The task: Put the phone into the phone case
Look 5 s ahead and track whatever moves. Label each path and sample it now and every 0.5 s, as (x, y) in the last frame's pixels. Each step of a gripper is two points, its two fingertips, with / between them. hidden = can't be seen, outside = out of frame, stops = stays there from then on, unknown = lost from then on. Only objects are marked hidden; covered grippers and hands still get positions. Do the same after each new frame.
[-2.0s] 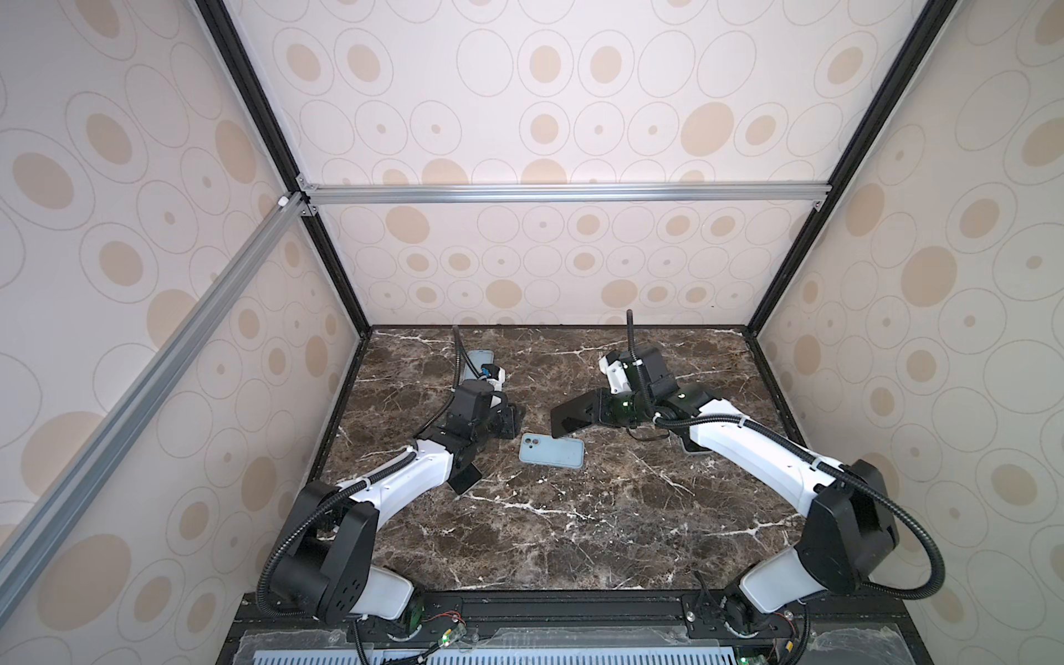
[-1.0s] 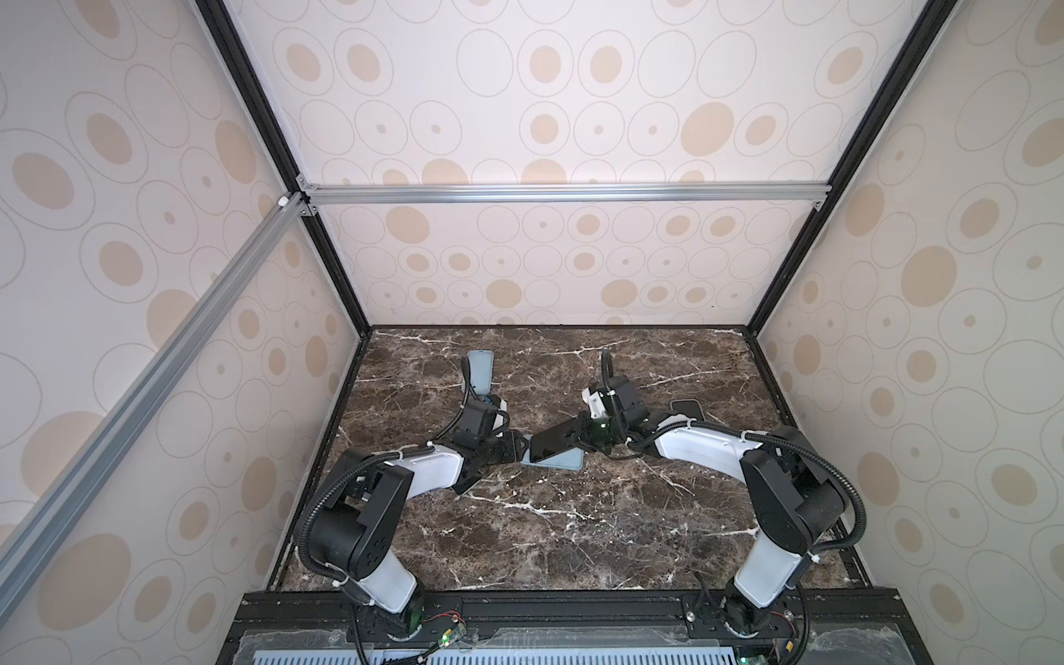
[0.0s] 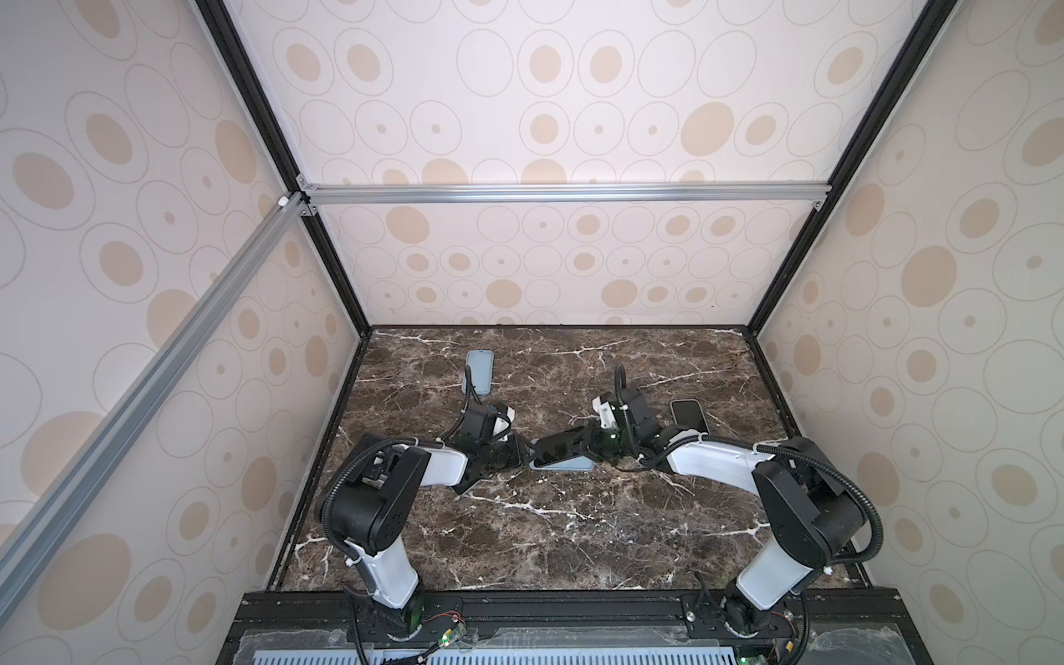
robot's right gripper: (568, 443)/(570, 444) (571, 446)/(572, 447) (573, 447)/(574, 448) (576, 448)/(577, 449) (576, 448)/(577, 449) (579, 450)/(586, 454) (584, 453)/(597, 459) (586, 451)/(601, 457) (589, 451)/(604, 455) (593, 457)/(604, 460) (594, 458)/(601, 459)

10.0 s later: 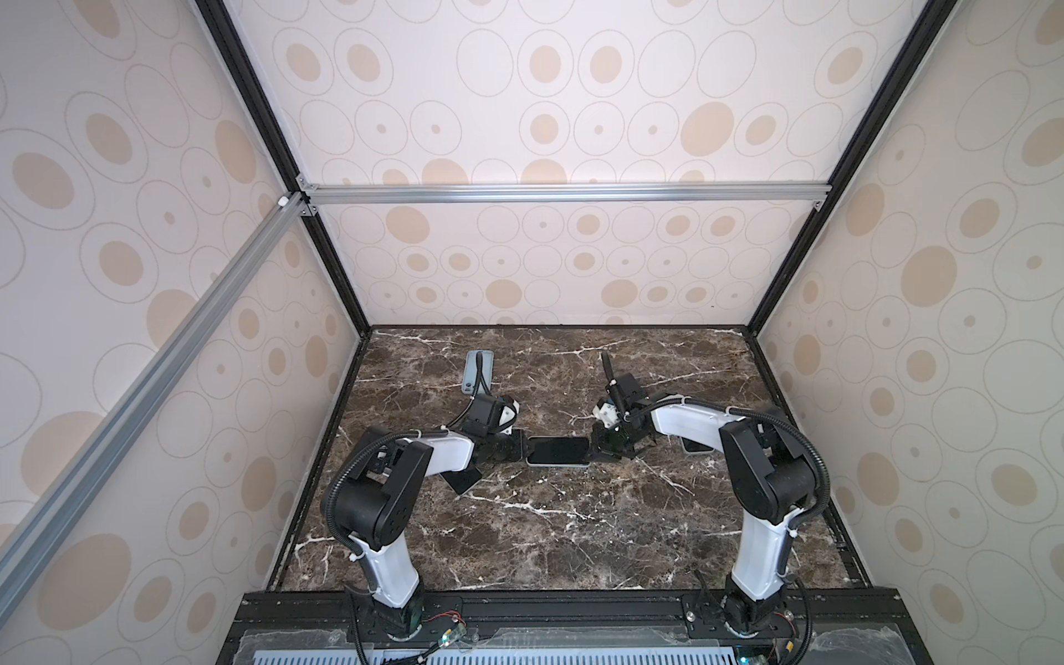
robot's right gripper: (586, 463)/(589, 463) (585, 462)/(587, 462) (585, 462)/(588, 462) (588, 463)/(591, 463) (592, 440)/(596, 439) (584, 451)/(587, 451) (585, 456)/(588, 456) (583, 453)/(587, 453) (586, 428)/(592, 428) (582, 439)/(586, 439) (584, 441)/(586, 441)

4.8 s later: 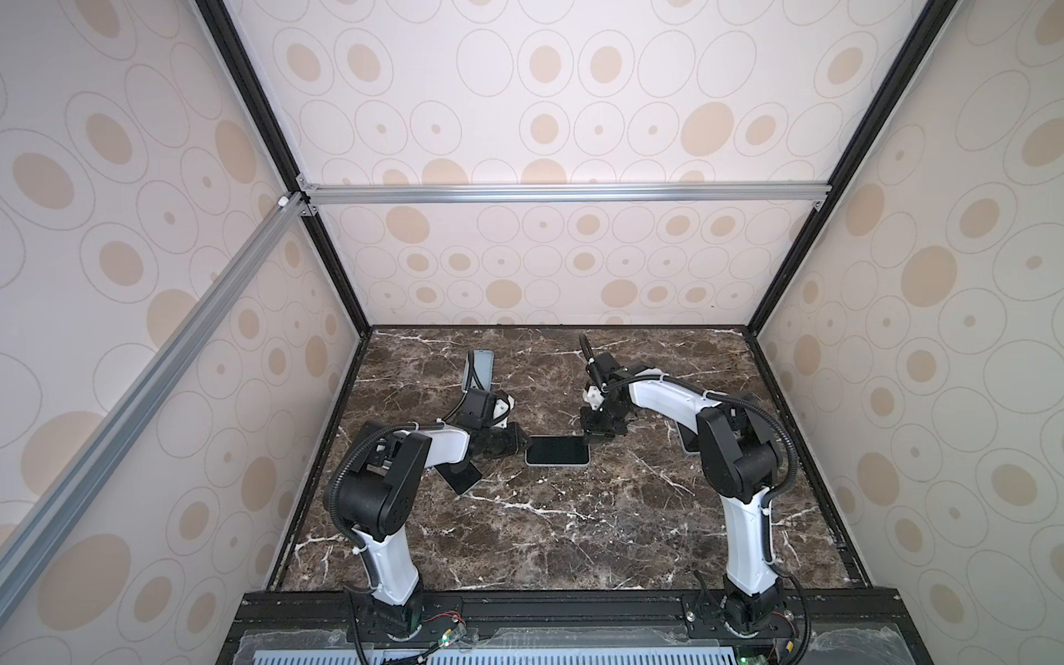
robot's left gripper: (525, 444)/(531, 442) (526, 445)/(532, 443) (527, 444)/(533, 443) (525, 442)/(531, 440) (516, 409)/(524, 409) (497, 377)/(511, 382) (479, 406)/(504, 428) (475, 431)/(502, 459) (461, 435)/(492, 458) stops
robot's right gripper: (583, 440)/(586, 440) (584, 446)/(586, 446) (584, 447)/(587, 447) (581, 443)/(585, 442) (569, 408)/(581, 402) (562, 393)/(581, 370) (562, 438)/(570, 406) (565, 465)/(567, 433) (561, 469)/(565, 433) stops

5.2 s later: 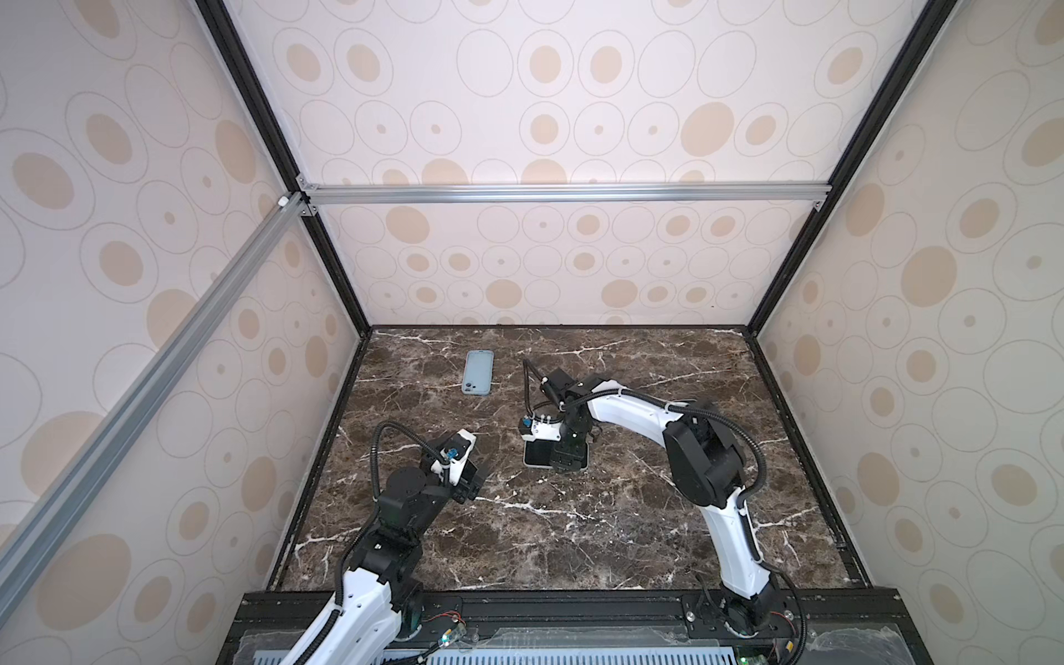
black phone: (555, 452) (556, 452) (558, 452) (569, 446) (593, 432) (617, 420) (639, 410) stops
light blue phone case: (555, 452) (556, 452) (558, 452) (569, 448) (593, 433) (617, 421) (639, 410) stops
robot's left gripper: (457, 433)/(490, 455) (457, 433)/(490, 455) (457, 433)/(490, 455) (457, 433)/(490, 455) (455, 432)/(489, 454) (454, 432)/(487, 453) (451, 432)/(485, 452) (450, 431)/(484, 451) (450, 432)/(484, 451) (443, 416)/(479, 433) (444, 375)/(482, 382)
robot's right gripper: (555, 470)/(560, 439) (555, 468)/(560, 439) (558, 465)/(563, 439) (568, 458)/(576, 433) (589, 440)/(605, 420) (617, 418)/(641, 410) (625, 413)/(651, 410) (632, 411)/(662, 410) (633, 412)/(668, 410) (639, 385)/(677, 384) (605, 384)/(641, 373)

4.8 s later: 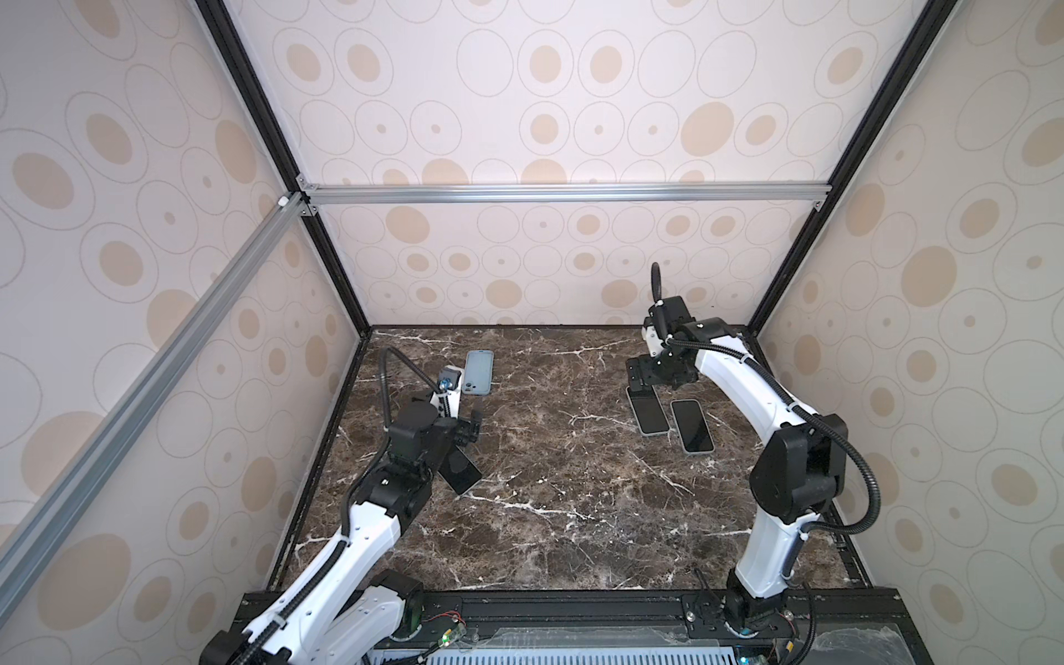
black phone: (452, 464) (452, 464) (452, 464) (452, 464) (452, 464) (452, 464) (450, 465) (462, 469) (503, 475) (525, 471) (524, 454)
robot's left gripper: (441, 388)/(479, 399) (451, 368)/(484, 370) (449, 395)/(480, 388) (401, 392)/(439, 382) (377, 420)/(423, 407) (349, 436)/(396, 417) (334, 437)/(383, 416) (341, 435)/(390, 415) (397, 429)/(438, 420) (462, 421)/(492, 418) (489, 431)/(511, 428)
robot's right gripper: (629, 380)/(668, 374) (592, 394)/(624, 380) (585, 399)/(616, 387) (490, 438)/(522, 414) (461, 458)/(495, 437) (444, 477)/(477, 454) (433, 483)/(462, 457) (452, 483)/(472, 463) (505, 489)/(524, 470) (526, 486)/(545, 466) (519, 464)/(538, 443)

